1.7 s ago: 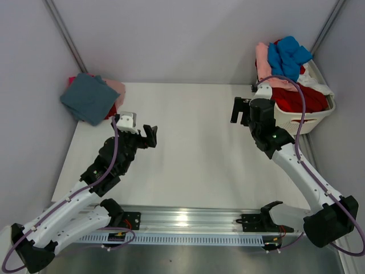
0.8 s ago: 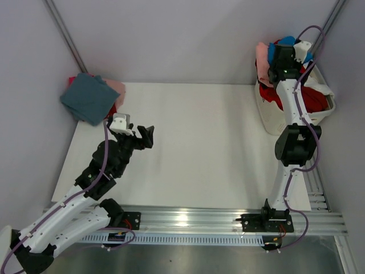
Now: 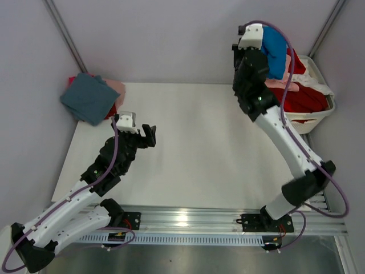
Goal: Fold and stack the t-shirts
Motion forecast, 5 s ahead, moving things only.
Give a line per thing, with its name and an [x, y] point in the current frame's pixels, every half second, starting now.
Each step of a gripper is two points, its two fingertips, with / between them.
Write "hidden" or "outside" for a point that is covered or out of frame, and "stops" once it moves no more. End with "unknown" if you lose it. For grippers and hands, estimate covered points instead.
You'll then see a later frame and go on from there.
blue t-shirt: [269, 54] [240, 94] [210, 135] [209, 146] [180, 121] [184, 110] [169, 141] [154, 158] [155, 158] [165, 156] [183, 151]
robot's left gripper: [136, 124]/[155, 126] [135, 124]/[154, 125] [140, 124]/[159, 125] [161, 127]/[176, 130] [118, 123]/[137, 117] [112, 137]/[130, 127] [125, 139]/[145, 132] [130, 139]/[149, 133] [132, 142]/[151, 135] [128, 147]/[147, 140] [128, 147]/[147, 140]
robot's right gripper: [251, 46]/[251, 46] [205, 126]/[205, 126] [214, 162]/[214, 162] [241, 161]/[241, 161] [182, 110]/[182, 110] [222, 59]/[222, 59] [218, 143]/[239, 143] [205, 131]/[226, 132] [169, 156]/[184, 158] [170, 167]/[170, 167] [205, 120]/[205, 120]

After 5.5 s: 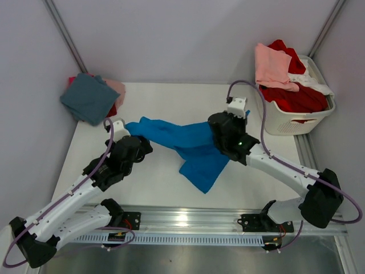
blue t-shirt: [194, 148] [245, 144] [221, 126] [172, 109] [165, 119] [183, 141] [200, 144] stops
robot's left gripper: [129, 147]/[147, 140] [118, 148]/[136, 138] [114, 149]/[130, 137] [110, 146]/[125, 136] [117, 145]/[134, 135] [127, 145]/[146, 137] [135, 135]/[154, 130] [150, 123]/[166, 119] [162, 130]/[175, 127] [167, 135]/[174, 133] [168, 133]/[168, 133]
robot's right gripper: [246, 117]/[246, 117] [288, 109]/[288, 109] [219, 87]/[219, 87] [174, 51]/[174, 51] [224, 123]/[224, 123] [250, 127]/[250, 127] [244, 113]/[264, 119] [202, 146]/[222, 145] [204, 163]/[224, 162] [205, 163]/[225, 162] [203, 166]/[222, 164]

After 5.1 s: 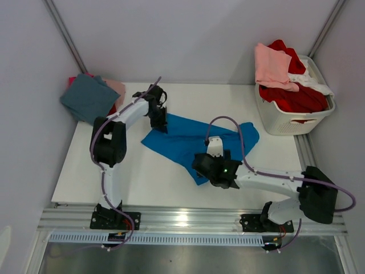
blue t-shirt: [199, 145] [181, 153] [173, 162] [173, 166] [173, 167] [173, 167] [170, 167] stops
robot's left gripper: [167, 133]/[167, 133] [143, 124]/[143, 124] [134, 133]/[134, 133] [134, 135]/[134, 135] [133, 142]/[133, 142] [132, 142]/[132, 142] [129, 141]/[129, 141] [119, 141]/[119, 141] [120, 142]/[120, 142] stops
robot's right gripper: [202, 167]/[222, 164] [192, 163]/[192, 162] [204, 171]/[204, 171] [200, 145]/[216, 144] [190, 120]/[200, 119] [193, 127]/[201, 125] [206, 126]/[206, 126] [244, 129]/[244, 129] [241, 142]/[247, 143] [220, 138]/[236, 139] [210, 141]/[223, 140]

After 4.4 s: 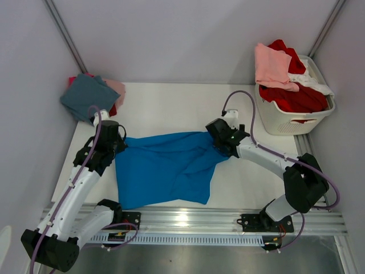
blue t-shirt: [169, 166] [169, 166] [169, 166] [174, 165] [181, 164] [177, 166] stops
robot's right gripper: [223, 140]/[239, 141] [212, 141]/[225, 141] [214, 136]/[214, 136] [222, 131]/[222, 131] [240, 135]/[246, 135] [227, 135]/[236, 135] [201, 137]/[208, 136] [205, 140]/[211, 138] [206, 143]/[212, 142] [209, 145]/[216, 144] [207, 145]/[213, 144]

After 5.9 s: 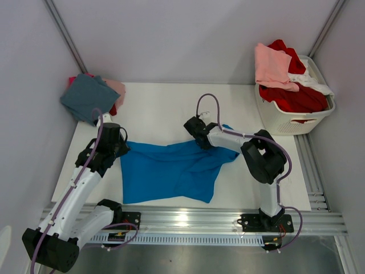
blue t-shirt: [176, 167] [176, 167] [174, 119] [183, 130] [199, 150] [203, 141] [224, 147] [193, 164] stops
robot's left gripper: [124, 145]/[124, 145] [124, 145]/[124, 145] [102, 110]/[102, 110] [108, 120]/[108, 120] [136, 164]/[136, 164] [128, 166]/[128, 166] [96, 160]/[96, 160] [122, 132]/[122, 132] [129, 136]/[144, 125] [135, 137]/[149, 127] [134, 138]/[148, 130]
robot's right gripper: [212, 145]/[212, 145] [213, 137]/[213, 137] [273, 64]/[273, 64] [280, 75]/[280, 75] [276, 81]/[276, 81] [282, 80]/[282, 80] [344, 77]/[344, 77] [246, 82]/[246, 82] [222, 93]/[240, 93] [219, 102]/[237, 102] [220, 122]/[239, 123]

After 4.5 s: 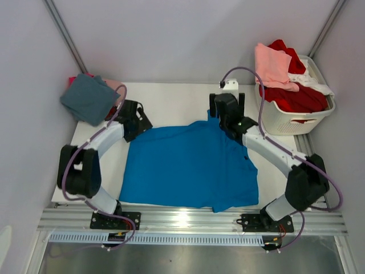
robot's left gripper: [135, 137]/[149, 128] [133, 139]/[147, 131] [133, 140]/[142, 135] [134, 139]/[142, 135] [129, 147]/[136, 140] [134, 142]/[139, 137] [129, 142]/[133, 137] [130, 143]/[134, 138] [133, 144]/[137, 139] [133, 141]/[136, 137] [130, 138]/[133, 134]
robot's right gripper: [217, 106]/[236, 106] [221, 124]/[240, 125] [220, 129]/[239, 130] [219, 131]/[238, 132] [218, 131]/[237, 131] [216, 130]/[235, 130] [216, 131]/[234, 131] [215, 132]/[234, 132] [214, 132]/[233, 132] stops

